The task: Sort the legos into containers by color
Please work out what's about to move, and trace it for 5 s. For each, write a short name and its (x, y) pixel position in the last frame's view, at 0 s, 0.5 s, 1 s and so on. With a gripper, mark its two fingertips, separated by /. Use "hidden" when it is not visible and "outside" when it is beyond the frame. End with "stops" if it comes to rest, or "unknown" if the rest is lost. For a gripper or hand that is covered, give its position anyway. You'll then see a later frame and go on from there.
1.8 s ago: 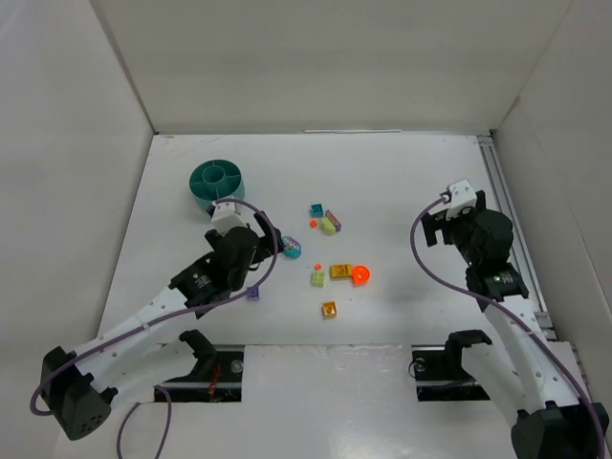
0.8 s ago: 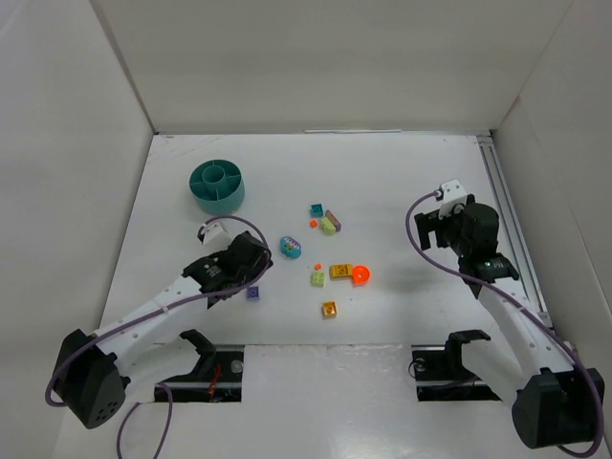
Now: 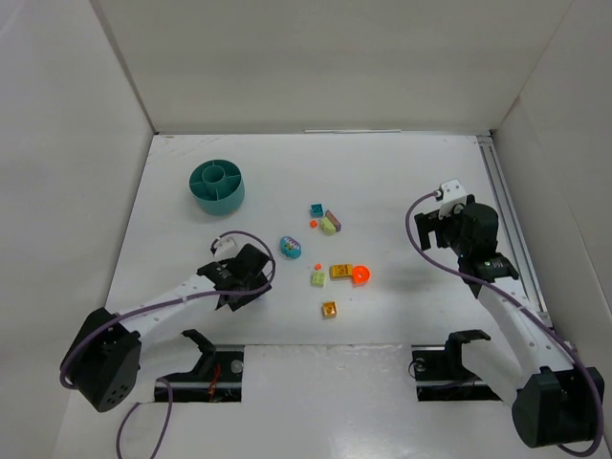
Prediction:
robot's left gripper: (246, 298)/(263, 288) (251, 293)/(261, 288) (244, 233)/(253, 226) (203, 184)/(211, 177) (195, 190)/(209, 178) (193, 194)/(220, 172) (228, 222)/(257, 207) (237, 240)/(266, 227) (243, 241)/(272, 229) (262, 253)/(290, 245) (273, 248)/(301, 240)
robot's right gripper: (419, 227)/(451, 215) (419, 227)/(451, 215) (420, 226)/(452, 214) (423, 225)/(457, 214) (425, 225)/(459, 214) (425, 225)/(457, 214) (363, 237)/(383, 214) (342, 242)/(356, 222) (331, 250)/(344, 229) (335, 246)/(350, 224) (347, 243)/(362, 223)

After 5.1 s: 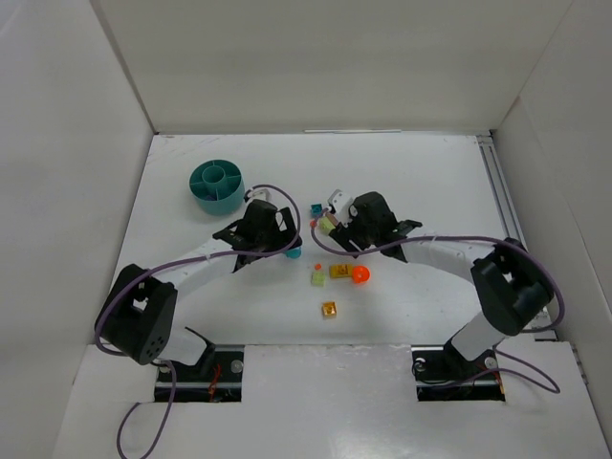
long purple brick with brown side: (333, 221) hidden hidden hidden hidden hidden hidden hidden (314, 238) hidden hidden
curved lime green brick: (327, 226) hidden (318, 220) (318, 217) hidden hidden hidden hidden (308, 244) (309, 250) (306, 252)
robot's left gripper: (272, 248)/(300, 240) (270, 248)/(298, 239) (268, 243)/(297, 234) (269, 235)/(299, 227) (269, 235)/(298, 227) (269, 235)/(298, 227) (269, 235)/(298, 227) (266, 235)/(295, 226) (283, 233)/(309, 232) (290, 237)/(312, 242) (296, 240)/(307, 244)
robot's right gripper: (345, 244)/(360, 223) (327, 240)/(342, 221) (326, 230)/(330, 225) (321, 237)/(331, 218) (309, 231)/(329, 218) (315, 226)/(336, 219) (322, 221)/(334, 217) (327, 226)/(337, 219) (305, 255)/(305, 241) stops

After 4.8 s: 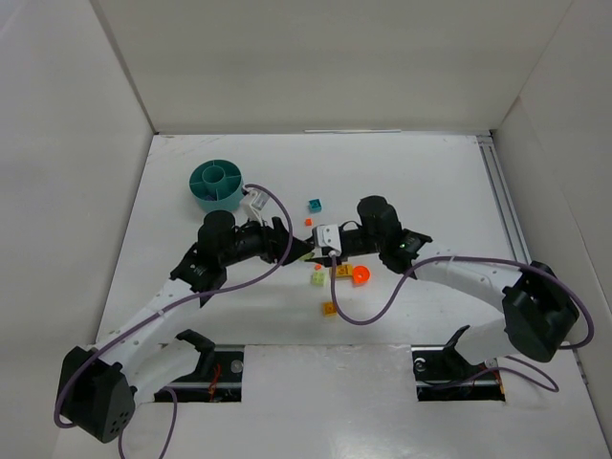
long purple brick with brown side: hidden hidden (300, 229) (298, 224) (297, 217) (297, 214) (298, 214) (296, 209) (269, 186) hidden hidden
curved lime green brick: (307, 254) (305, 247) (302, 240) (300, 232) (298, 226) (297, 224) (296, 225) (298, 243) (309, 259) hidden hidden
robot's left gripper: (295, 240)/(310, 246) (299, 239)/(305, 242) (296, 233)/(302, 233) (288, 220)/(294, 216) (285, 217)/(290, 211) (286, 218)/(291, 211) (288, 218)/(292, 212) (291, 218)/(296, 212) (274, 195)/(279, 188) (206, 171)/(215, 165) (185, 180)/(195, 175)
robot's right gripper: (304, 259)/(302, 243) (306, 258)/(304, 242) (306, 255)/(305, 225) (308, 248)/(313, 218) (302, 245)/(309, 219) (296, 242)/(304, 216) (295, 232)/(299, 219) (299, 235)/(303, 224) (309, 272)/(312, 261) (321, 257)/(325, 247) (341, 230)/(347, 220)

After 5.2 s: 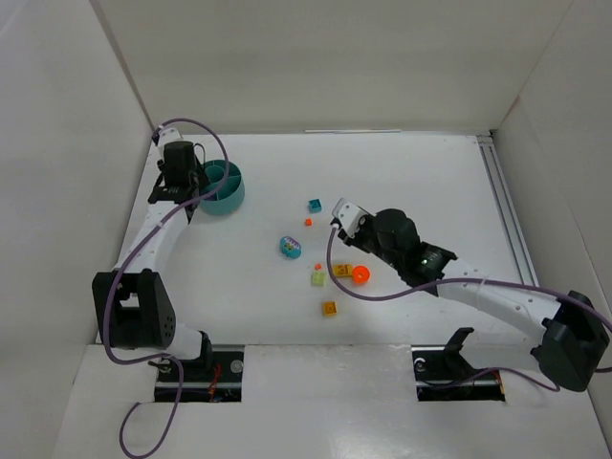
robot's left gripper: (187, 180)/(197, 176) (194, 179)/(203, 175) (193, 182)/(202, 178) (188, 188)/(197, 184) (195, 188)/(204, 184) (197, 192)/(206, 189) (197, 192)/(207, 188) (195, 191)/(213, 185) (177, 187)/(207, 168) (189, 220)/(211, 194) (189, 228)/(207, 200)
robot's right gripper: (348, 226)/(354, 216) (355, 220)/(362, 211) (355, 221)/(362, 212) (355, 225)/(361, 215) (354, 226)/(360, 216) (354, 226)/(360, 217) (353, 227)/(359, 218) (353, 228)/(359, 218) (333, 220)/(338, 209) (272, 197)/(274, 186) (234, 183)/(236, 172)

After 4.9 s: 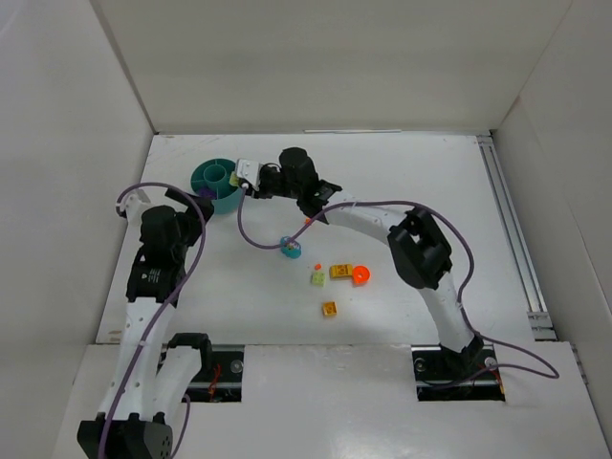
curved lime green brick: (235, 179) (223, 173) (224, 176) hidden (231, 191) hidden hidden hidden (231, 191) (231, 191) hidden
robot's left gripper: (188, 227)/(207, 198) (191, 232)/(209, 204) (192, 232)/(209, 204) (191, 232)/(209, 204) (199, 233)/(218, 206) (252, 229)/(282, 212) (292, 258)/(323, 254) (302, 274)/(327, 278) (315, 273)/(324, 274) (276, 211)/(286, 208) (231, 172)/(238, 166)
robot's right gripper: (239, 185)/(241, 175) (224, 179)/(227, 169) (225, 183)/(227, 174) (223, 187)/(228, 168) (241, 191)/(253, 160) (325, 203)/(348, 178) (392, 230)/(424, 214) (400, 235)/(432, 220) (404, 237)/(436, 222) (407, 236)/(440, 221) (412, 237)/(444, 223)

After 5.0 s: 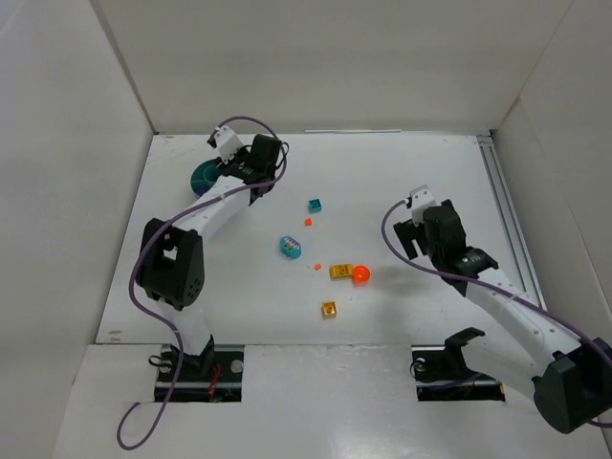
robot's left gripper: (230, 173)/(237, 166) (221, 177)/(228, 171) (219, 176)/(227, 167) (217, 182)/(228, 169) (228, 180)/(257, 162) (262, 228)/(291, 215) (275, 247)/(300, 234) (280, 251)/(300, 241) (275, 244)/(288, 237) (210, 179)/(221, 166) (192, 175)/(201, 165)

